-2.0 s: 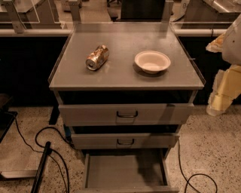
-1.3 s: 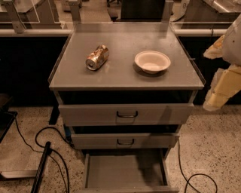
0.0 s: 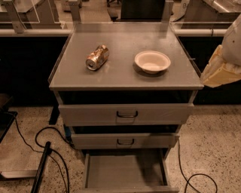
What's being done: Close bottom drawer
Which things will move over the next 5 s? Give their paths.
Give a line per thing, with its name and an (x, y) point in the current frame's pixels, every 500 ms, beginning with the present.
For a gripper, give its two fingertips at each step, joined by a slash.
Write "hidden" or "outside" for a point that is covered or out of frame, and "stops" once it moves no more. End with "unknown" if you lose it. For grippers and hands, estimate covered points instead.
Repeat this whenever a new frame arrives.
robot gripper with yellow fingers: (201, 78)/(204, 83) (197, 105)/(199, 110) (193, 124)/(195, 128) (190, 138)/(192, 142) (187, 154)/(189, 158) (184, 171)/(186, 175) (181, 179)/(184, 183) (175, 190)/(179, 191) outside outside outside

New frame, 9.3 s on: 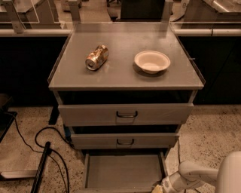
gray drawer with black handle: (125, 173) (125, 172) (125, 170) (125, 169) (125, 167) (125, 164) (125, 160) (124, 157) (124, 153) (124, 150) (124, 149)
robot gripper with yellow fingers: (152, 191)/(154, 191) (152, 189)/(154, 191) (152, 187)/(153, 190) (152, 184)/(153, 188) (151, 182)/(153, 185) (151, 178)/(152, 181) (151, 174)/(152, 177) (150, 169)/(152, 173) (150, 164)/(151, 168) (150, 161)/(151, 164) (149, 159)/(150, 162)

